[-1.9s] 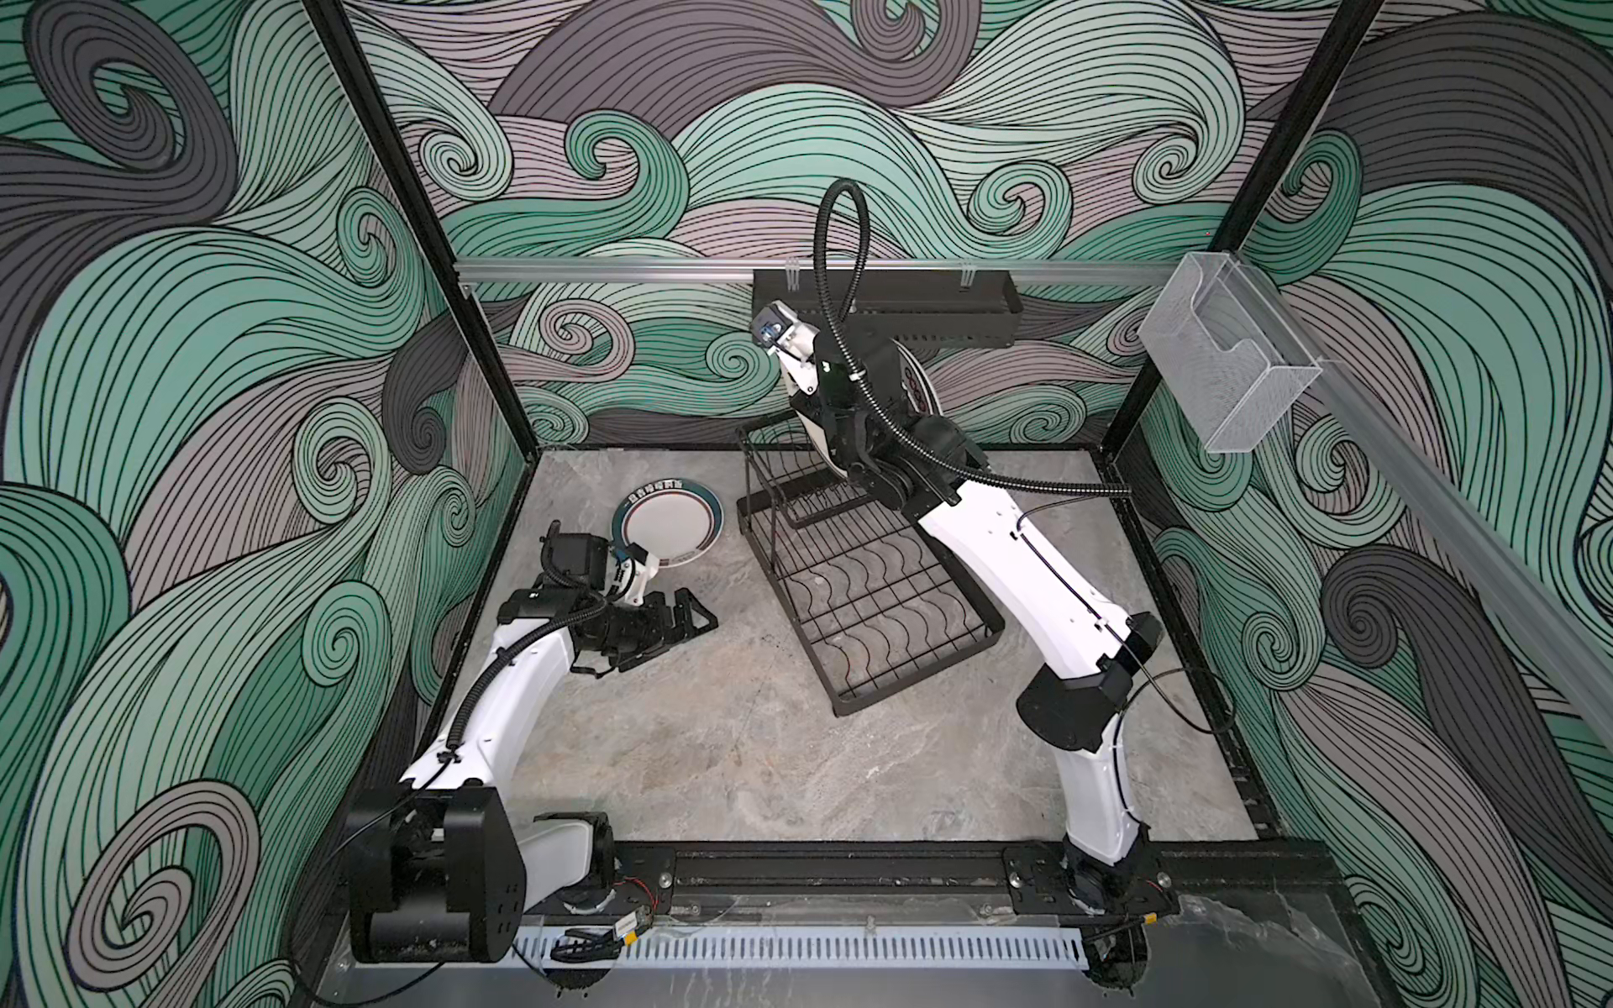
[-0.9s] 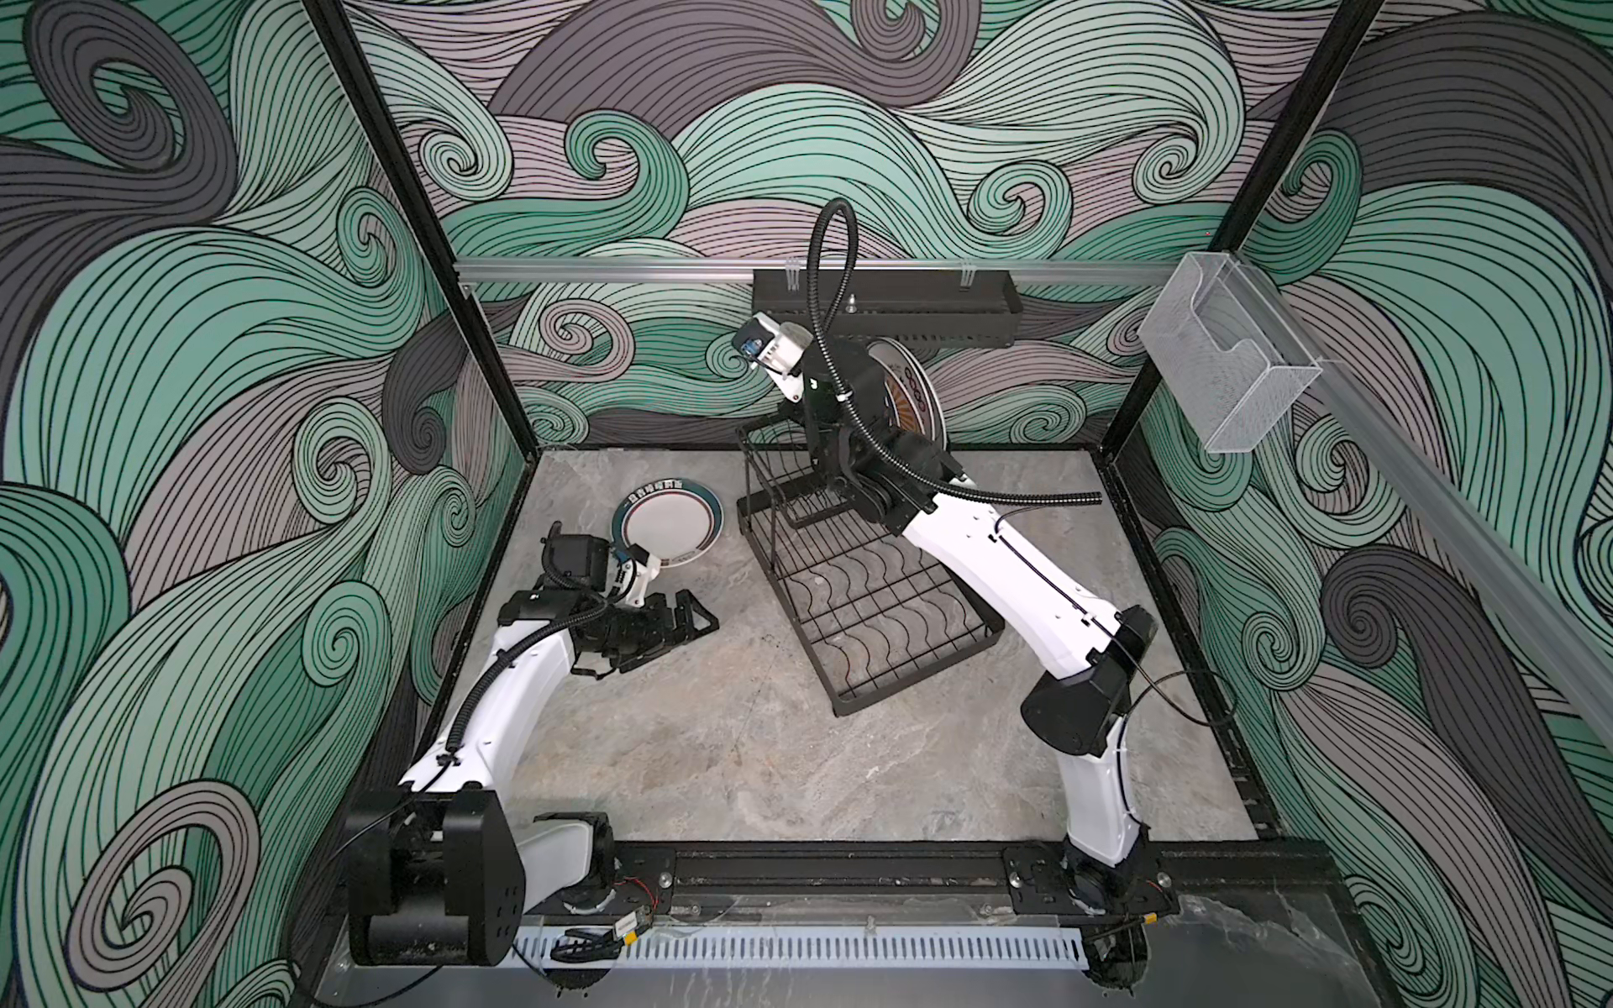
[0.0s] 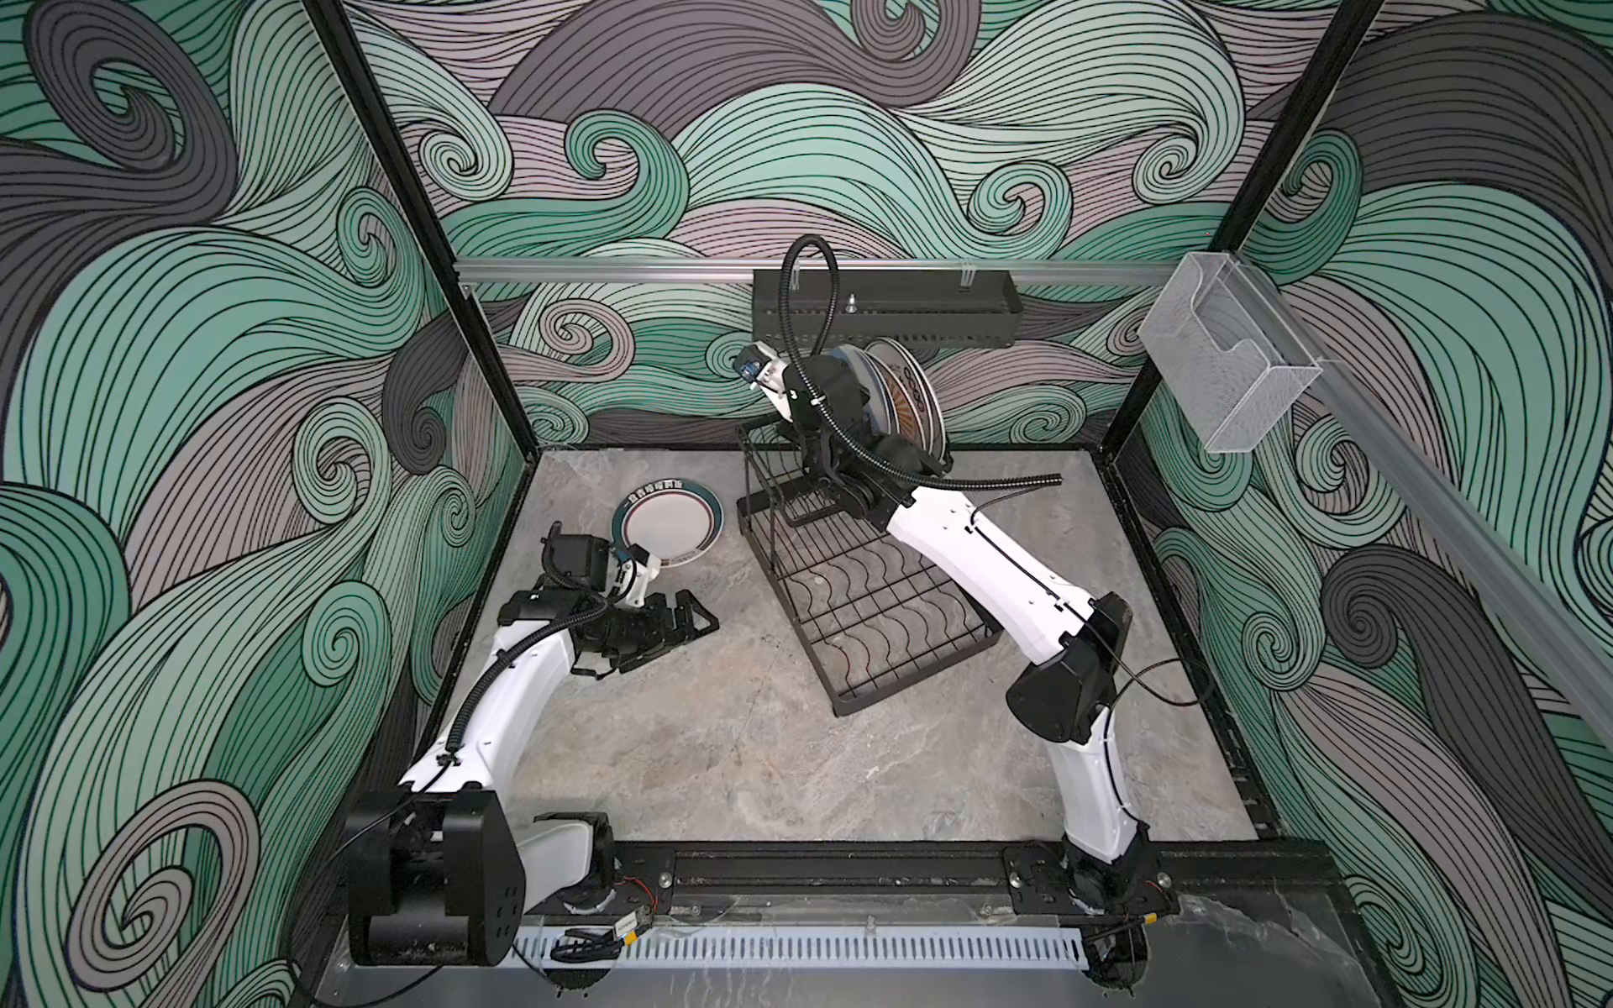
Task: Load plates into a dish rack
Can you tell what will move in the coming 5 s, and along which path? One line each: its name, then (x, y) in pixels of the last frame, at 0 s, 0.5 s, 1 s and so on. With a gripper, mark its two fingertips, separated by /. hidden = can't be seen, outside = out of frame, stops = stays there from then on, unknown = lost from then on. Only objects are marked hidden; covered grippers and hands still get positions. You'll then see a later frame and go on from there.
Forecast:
green-rimmed white plate: (668, 522) (668, 522) (668, 522) (668, 522) (668, 522) (668, 522) (663, 527) (640, 580) (623, 630) (618, 643) (617, 643)
robot's left gripper: (671, 647)/(718, 625) (670, 647)/(717, 625) (645, 585)/(699, 567) (632, 507)/(688, 490) (649, 516)/(699, 499) (645, 548)/(696, 532) (645, 554)/(696, 539) (645, 607)/(697, 586) (636, 695)/(689, 661) (557, 624)/(618, 587) (536, 626)/(596, 586)
robot's right gripper: (819, 374)/(821, 371) (827, 372)/(828, 370) (831, 370)/(868, 336) (920, 434)/(989, 398) (895, 572)/(946, 545) (882, 590)/(929, 561) (880, 601)/(927, 571) (868, 605)/(913, 575) (800, 656)/(834, 618) (717, 693)/(748, 654) (678, 669)/(714, 645)

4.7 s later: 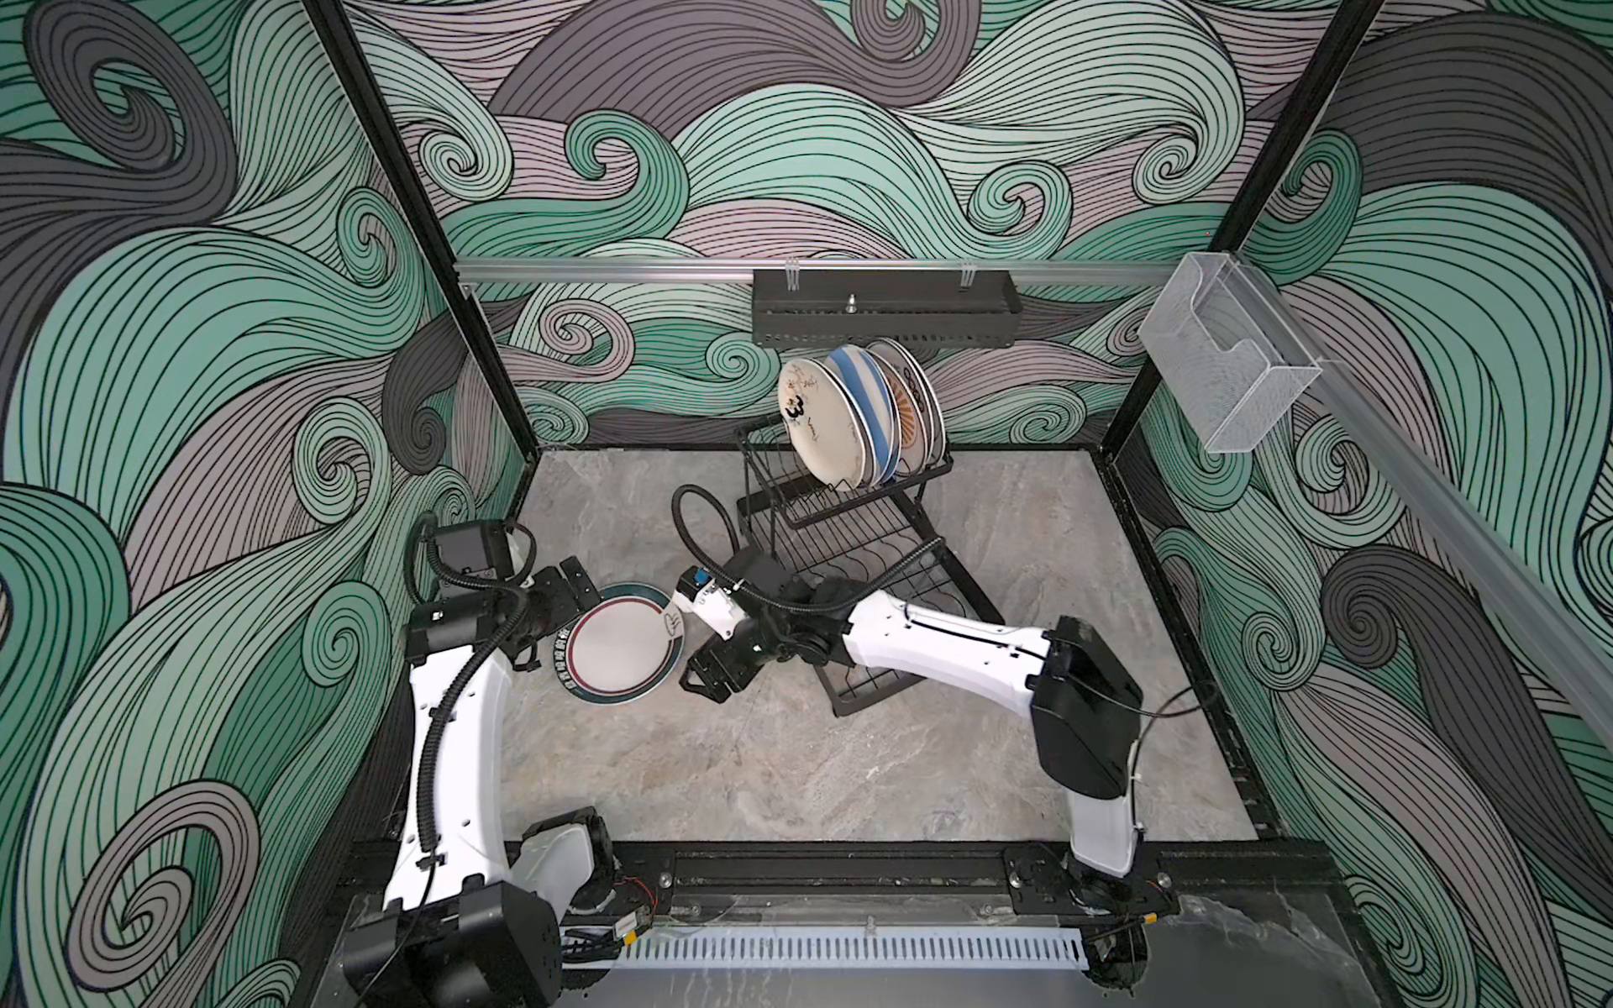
green-rimmed white plate: (617, 643) (616, 643) (615, 643) (614, 643) (614, 644) (623, 639) (644, 618) (690, 554) (755, 476) (829, 401) (819, 407)
robot's left gripper: (531, 625)/(592, 585) (543, 628)/(601, 589) (547, 635)/(604, 595) (547, 634)/(603, 594) (549, 633)/(605, 594) (550, 636)/(606, 597) (548, 628)/(604, 590) (554, 602)/(608, 566) (569, 595)/(617, 558) (654, 609)/(698, 580) (673, 618)/(717, 594)
robot's right gripper: (685, 683)/(717, 648) (680, 659)/(715, 640) (656, 657)/(690, 644) (655, 643)/(680, 637) (663, 636)/(678, 633) (662, 618)/(664, 618) (687, 586)/(689, 585) (740, 528)/(742, 527) (799, 433)/(802, 432) (882, 385)/(886, 383) (869, 393)/(872, 392)

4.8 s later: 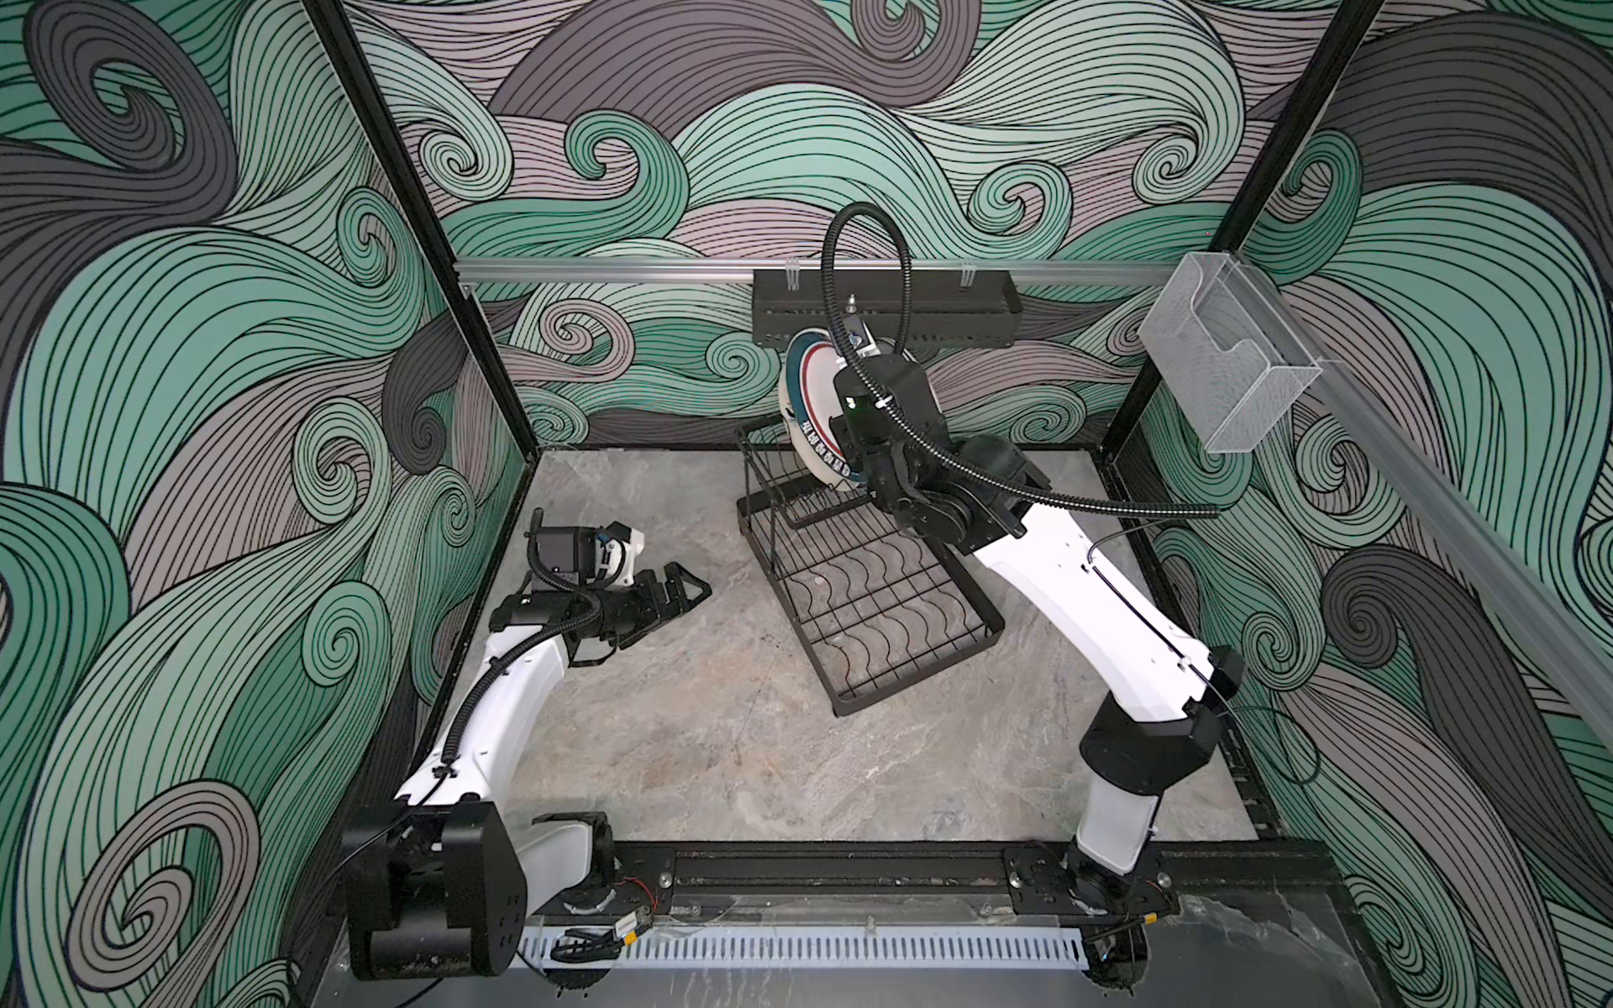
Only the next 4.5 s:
robot's left gripper: (667, 616)/(710, 590) (679, 619)/(723, 597) (678, 619)/(723, 597) (677, 619)/(722, 596) (675, 619)/(721, 597) (666, 625)/(715, 604) (607, 580)/(668, 562) (586, 584)/(648, 576) stops
robot's right gripper: (879, 390)/(882, 388) (854, 394)/(857, 393) (852, 398)/(855, 397) (846, 410)/(849, 409) (836, 412)/(839, 410) (827, 410)/(861, 394) (1002, 449)/(1074, 435) (1042, 594)/(1110, 602) (1011, 586)/(1071, 593) (1009, 577)/(1070, 582)

